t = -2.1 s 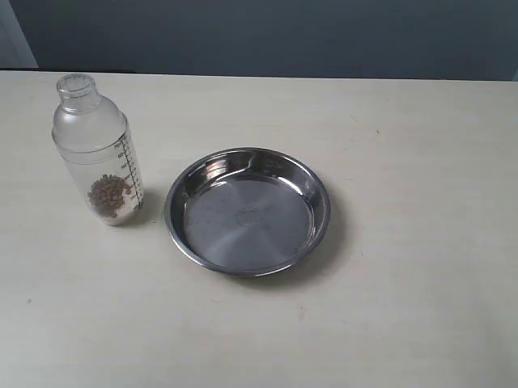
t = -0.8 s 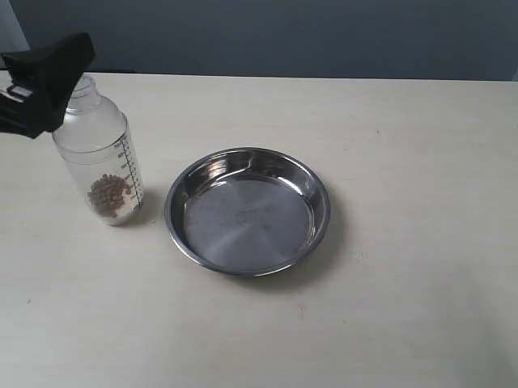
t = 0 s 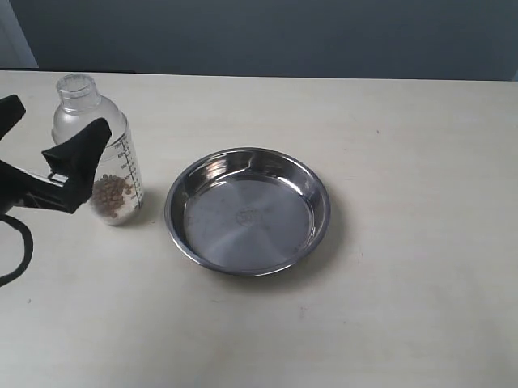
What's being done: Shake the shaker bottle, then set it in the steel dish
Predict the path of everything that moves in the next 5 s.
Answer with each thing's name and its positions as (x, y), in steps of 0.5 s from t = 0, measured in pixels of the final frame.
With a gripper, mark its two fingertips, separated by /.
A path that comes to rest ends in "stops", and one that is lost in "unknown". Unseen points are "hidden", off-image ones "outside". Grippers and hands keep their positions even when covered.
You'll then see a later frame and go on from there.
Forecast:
clear plastic shaker bottle: (97, 150) (98, 151) (99, 151) (101, 151) (102, 150) (104, 149) (108, 148) (112, 149) stops
robot's left gripper: (17, 94)/(102, 116) (42, 66)/(124, 87) (58, 89)/(135, 104) (71, 118)/(143, 132) (82, 150)/(149, 163) (88, 154)/(145, 165) (92, 154)/(149, 162) (94, 154)/(158, 169) (97, 141)/(162, 155) (105, 144)/(164, 156) (116, 151)/(167, 161)

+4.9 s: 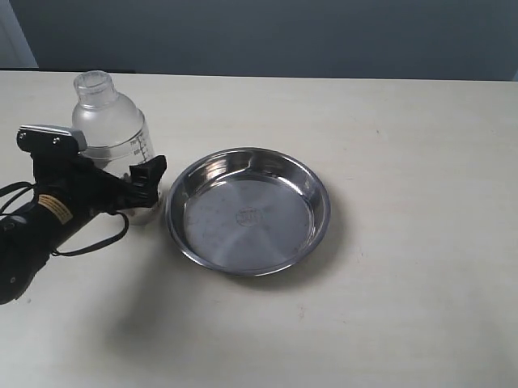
clear plastic shaker bottle: (114, 148) (121, 160) (116, 164) (102, 140) (110, 43) (155, 19) (206, 20) (253, 125) (251, 105) (240, 114) (229, 124)
robot's left gripper: (113, 149)/(165, 157) (118, 159)/(169, 174) (112, 162)/(164, 178) (99, 153)/(154, 167) (115, 16)/(179, 47) (180, 120)/(232, 146) (223, 3)/(289, 52) (250, 126)/(305, 162) (239, 107)/(294, 153) (206, 120)/(265, 147) (238, 139)/(295, 178)

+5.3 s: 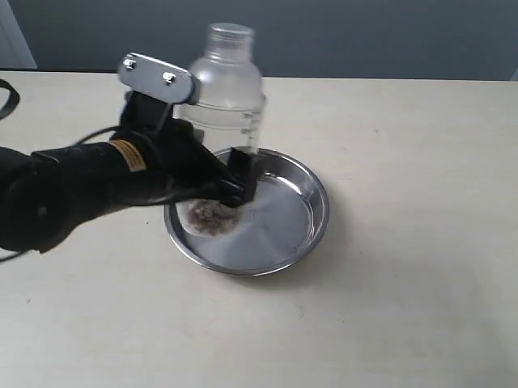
clear plastic shaker bottle: (223, 129) (235, 138) (239, 164) (237, 164) (234, 136) (242, 101) (249, 91) (261, 90) (256, 108) (273, 99) (264, 94)
robot's left gripper: (212, 136)/(271, 161) (216, 130)/(276, 157) (210, 150)/(264, 182) (210, 158)/(266, 183) (237, 48)/(304, 85) (222, 62)/(287, 89) (251, 125)/(308, 167) (249, 66)/(316, 101) (256, 106)/(318, 144) (263, 98)/(328, 142) (242, 121)/(301, 158)

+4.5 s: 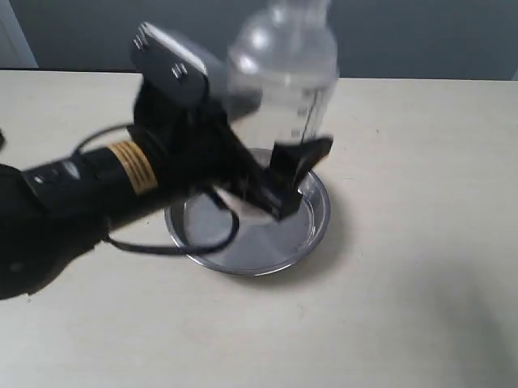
clear plastic shaker bottle: (273, 99) (264, 94) (254, 116) (250, 112) (256, 51) (270, 89) (271, 84) (254, 51) (261, 84) (239, 151) (231, 125)
robot's left gripper: (263, 98)/(328, 142) (242, 121)/(301, 158) (256, 127)/(313, 173) (241, 52)/(312, 92) (233, 106)/(296, 135) (273, 66)/(342, 109) (252, 89)/(319, 125) (258, 112)/(319, 155) (268, 11)/(345, 58) (228, 111)/(290, 144) (223, 96)/(288, 115)

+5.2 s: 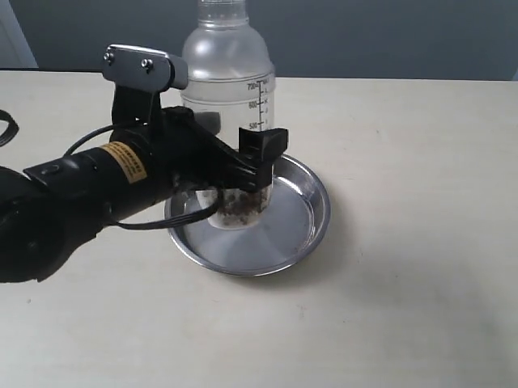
clear plastic shaker bottle: (230, 112) (226, 109) (263, 111) (260, 125) (257, 139) (254, 154) (253, 163) (252, 162) (253, 162) (256, 163) (251, 167)
robot's left gripper: (224, 117)/(287, 132) (221, 119)/(280, 127) (257, 109)/(312, 136) (251, 116)/(305, 143) (246, 126)/(299, 154) (244, 146)/(294, 173) (243, 155)/(293, 181) (243, 155)/(292, 181) (244, 153)/(300, 181) (248, 135)/(310, 164) (246, 115)/(310, 146)

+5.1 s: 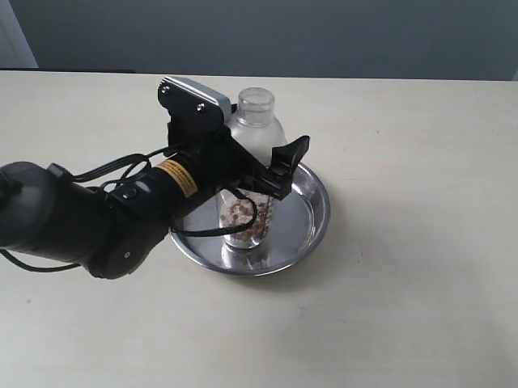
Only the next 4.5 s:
clear plastic shaker bottle: (250, 168) (240, 175) stops
robot's left gripper: (244, 108)/(310, 139) (239, 75)/(311, 107) (231, 48)/(307, 81) outside/(269, 4) outside (79, 9)/(80, 9) outside outside outside outside

